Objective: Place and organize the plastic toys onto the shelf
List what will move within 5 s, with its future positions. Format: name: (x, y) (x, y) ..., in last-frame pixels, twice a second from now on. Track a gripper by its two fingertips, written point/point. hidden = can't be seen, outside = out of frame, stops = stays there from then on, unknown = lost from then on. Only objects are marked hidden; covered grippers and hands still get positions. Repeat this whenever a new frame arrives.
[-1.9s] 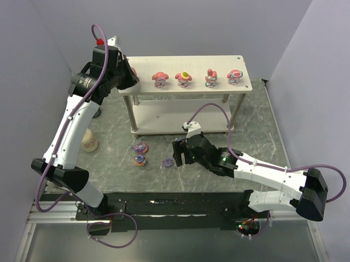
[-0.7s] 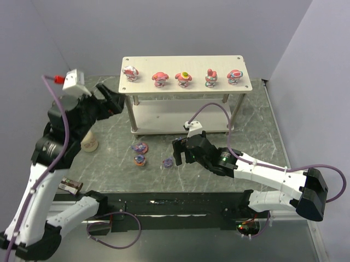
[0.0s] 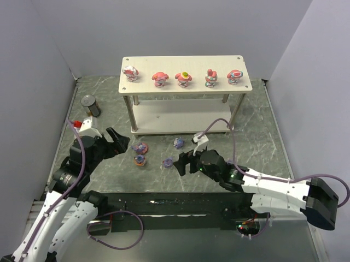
robot's right gripper: (174, 163)/(189, 155) (157, 164)/(174, 157) (162, 163)/(175, 161) (166, 162)/(175, 160) (161, 156)/(169, 155) (158, 133)/(165, 132) (160, 131)/(167, 130) (160, 126)/(167, 126) (160, 122)/(167, 122) (158, 125)/(171, 124) (160, 126)/(177, 125)

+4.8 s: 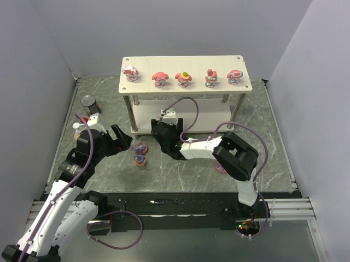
blue and purple bunny toy: hidden hidden hidden (179, 143) (179, 143) hidden hidden hidden (197, 140) (197, 140) hidden
robot's right gripper: (159, 126)/(176, 125) (160, 123)/(178, 123) (175, 141)/(181, 141) (165, 150)/(165, 150) (167, 145)/(167, 145) (175, 144)/(175, 144) (186, 145)/(186, 145) (191, 148)/(191, 148) (196, 154)/(199, 155) (192, 151)/(207, 154) (187, 146)/(202, 147)

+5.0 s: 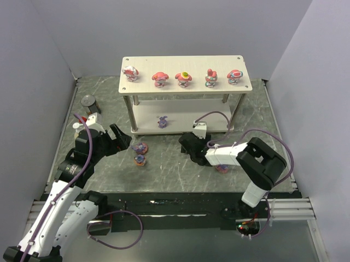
robot's right gripper: (186, 146)/(202, 147) (189, 144)/(200, 145) (190, 141)/(198, 142) (190, 142)/(199, 144) (187, 133)/(196, 133) (177, 125)/(186, 126) (176, 123)/(185, 123) (175, 122)/(185, 122) (173, 124)/(188, 124) (174, 127)/(190, 127) (153, 155)/(169, 151)

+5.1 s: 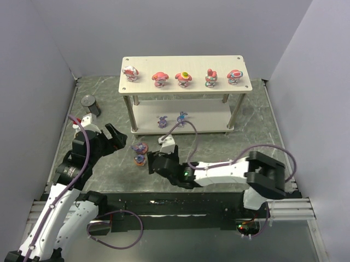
robot's right gripper: (149, 161)/(166, 157) (140, 173)/(155, 168) (134, 168)/(149, 163) (136, 162)/(147, 160) (140, 162)/(150, 159) (160, 155)/(170, 153) (185, 144)/(195, 144) (198, 132)/(208, 133) (196, 128)/(206, 128) (196, 125)/(206, 125) (195, 123)/(205, 123)

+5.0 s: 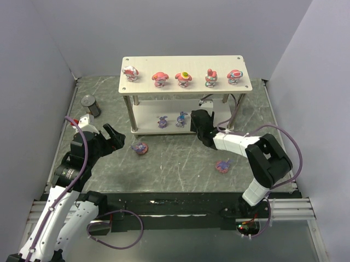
purple bunny toy on pink base: (223, 166) (223, 166) (223, 166) (223, 166) (223, 166) (223, 166) (223, 166) (223, 166) (223, 166) (223, 164) (222, 158)
robot's right gripper: (195, 123)/(205, 124) (194, 121)/(205, 122) (193, 123)/(209, 124) (194, 129)/(211, 131) (204, 137)/(221, 141) (222, 153)/(239, 162) (222, 159)/(235, 167) (223, 160)/(231, 165) (226, 160)/(230, 163) (228, 160)/(228, 160) (228, 154)/(228, 154)

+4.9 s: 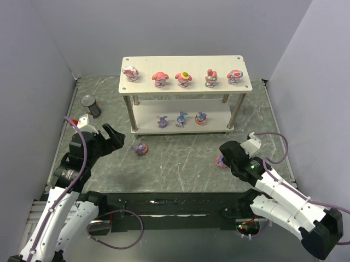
purple bunny toy on pink base: (223, 160) (222, 140) hidden hidden hidden hidden hidden hidden (217, 120) stops
robot's left gripper: (107, 142)/(123, 135) (107, 142)/(123, 135) (107, 142)/(123, 135) (107, 142)/(124, 135) (108, 142)/(124, 135) (108, 142)/(124, 135) (108, 142)/(124, 135) (108, 142)/(124, 135) (110, 143)/(126, 136) (129, 156)/(140, 148) (134, 154)/(140, 149)
robot's right gripper: (228, 156)/(228, 156) (228, 137)/(228, 137) (227, 131)/(227, 131) (226, 126)/(226, 126) (222, 119)/(222, 119) (221, 117)/(221, 117) (220, 114)/(222, 118) (220, 110)/(224, 117) (222, 119)/(228, 129) (215, 139)/(222, 147) (212, 140)/(221, 148)

